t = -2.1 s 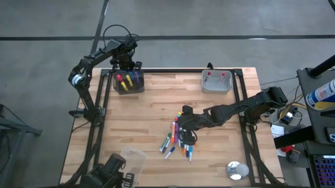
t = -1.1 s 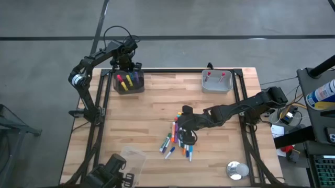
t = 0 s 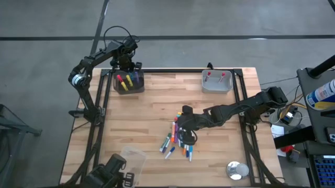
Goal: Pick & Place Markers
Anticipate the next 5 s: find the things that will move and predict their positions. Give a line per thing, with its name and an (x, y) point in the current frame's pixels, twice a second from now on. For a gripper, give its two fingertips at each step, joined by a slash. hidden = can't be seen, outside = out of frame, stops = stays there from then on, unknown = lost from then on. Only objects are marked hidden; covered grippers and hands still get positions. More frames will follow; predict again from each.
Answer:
robot's left gripper: (128, 72)/(131, 72) (127, 72)/(131, 73) (128, 69)/(131, 69) (126, 60)/(130, 61) (123, 64)/(127, 65) (130, 68)/(134, 70) (152, 81)/(154, 85) (166, 100)/(167, 105) (165, 119)/(164, 124) (162, 123)/(160, 127) (161, 124)/(160, 128)
robot's right gripper: (175, 132)/(175, 124) (175, 132)/(175, 124) (175, 132)/(175, 124) (175, 132)/(175, 123) (175, 132)/(175, 124) (175, 133)/(175, 124) (178, 132)/(178, 124) (184, 130)/(185, 122) (187, 125)/(189, 118) (185, 126)/(187, 119) (186, 128)/(188, 122)

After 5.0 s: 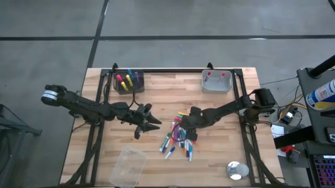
red marker: (182, 123) (182, 123) (182, 123) (181, 123) (179, 128) (178, 133) (179, 136) (180, 137) (180, 137) stops
robot's left gripper: (161, 124)/(160, 128) (161, 124)/(160, 128) (161, 124)/(160, 128) (161, 124)/(160, 128) (162, 120)/(162, 123) (163, 126)/(163, 129) (170, 136)/(170, 139) (173, 136)/(173, 139) (173, 140)/(173, 142) (172, 140)/(172, 143) (170, 140)/(171, 143)
robot's right gripper: (186, 128)/(188, 122) (187, 128)/(188, 122) (187, 124)/(188, 123) (188, 123)/(188, 121) (189, 130)/(188, 128) (187, 135)/(187, 132) (188, 137)/(187, 134) (189, 138)/(188, 135) (188, 138)/(187, 135) (186, 137)/(185, 135) (185, 136)/(184, 134)

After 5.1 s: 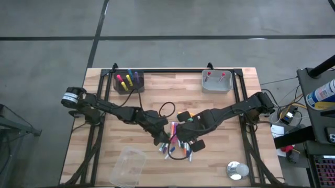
red marker: (177, 137) (177, 136) (176, 133) (176, 129) (174, 122) (171, 116) (168, 109) (162, 106) (155, 107) stops
robot's left gripper: (170, 140)/(171, 142) (171, 139)/(171, 142) (171, 140)/(171, 141) (174, 133)/(174, 135) (174, 120)/(174, 122) (167, 108)/(168, 111) (165, 108)/(165, 111) (164, 109)/(163, 113) (156, 110)/(156, 113) stops
robot's right gripper: (185, 136)/(184, 134) (183, 135)/(182, 133) (185, 135)/(183, 131) (183, 137)/(181, 129) (185, 140)/(183, 132) (179, 136)/(178, 129) (173, 131)/(173, 124) (175, 122)/(176, 115) (168, 116)/(168, 108) (154, 114)/(154, 106) (151, 114)/(150, 107)

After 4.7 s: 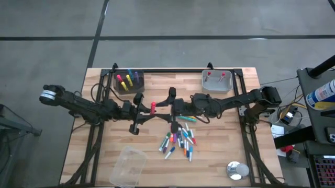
red marker: (153, 109) (153, 109) (154, 109) (155, 109) (159, 110) (165, 114) (167, 122) (169, 124) stops
robot's left gripper: (156, 112)/(155, 115) (156, 112)/(155, 115) (156, 112)/(156, 116) (159, 111)/(158, 117) (156, 114)/(155, 120) (148, 110)/(147, 116) (150, 106)/(151, 112) (159, 111)/(160, 117) (164, 117)/(165, 123) stops
robot's right gripper: (153, 114)/(153, 106) (151, 113)/(150, 108) (150, 112)/(150, 110) (152, 112)/(152, 109) (159, 114)/(159, 111) (167, 118)/(167, 116) (170, 126)/(170, 124) (172, 129)/(172, 127) stops

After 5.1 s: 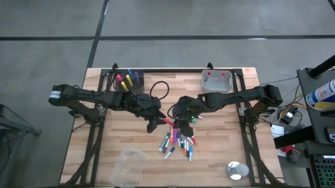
red marker: (170, 123) (170, 123) (170, 123) (169, 123) (163, 119) (152, 104) (141, 89) (136, 84) (135, 84) (135, 80) (136, 80)
robot's left gripper: (166, 118)/(166, 123) (165, 118)/(166, 121) (165, 119)/(166, 121) (165, 119)/(166, 121) (157, 116)/(158, 119) (145, 99)/(146, 101) (136, 85)/(138, 86) (131, 78)/(133, 79) (131, 78)/(133, 79) (132, 75)/(134, 76) (132, 75)/(134, 76)
robot's right gripper: (173, 128)/(173, 126) (173, 128)/(173, 126) (173, 128)/(173, 126) (173, 128)/(173, 125) (174, 130)/(174, 123) (173, 133)/(172, 126) (168, 144)/(166, 135) (166, 149)/(163, 139) (173, 144)/(170, 134) stops

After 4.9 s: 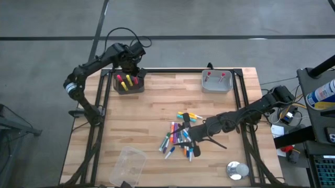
robot's left gripper: (132, 74)/(135, 75) (133, 77)/(135, 78) (135, 79)/(137, 80) stops

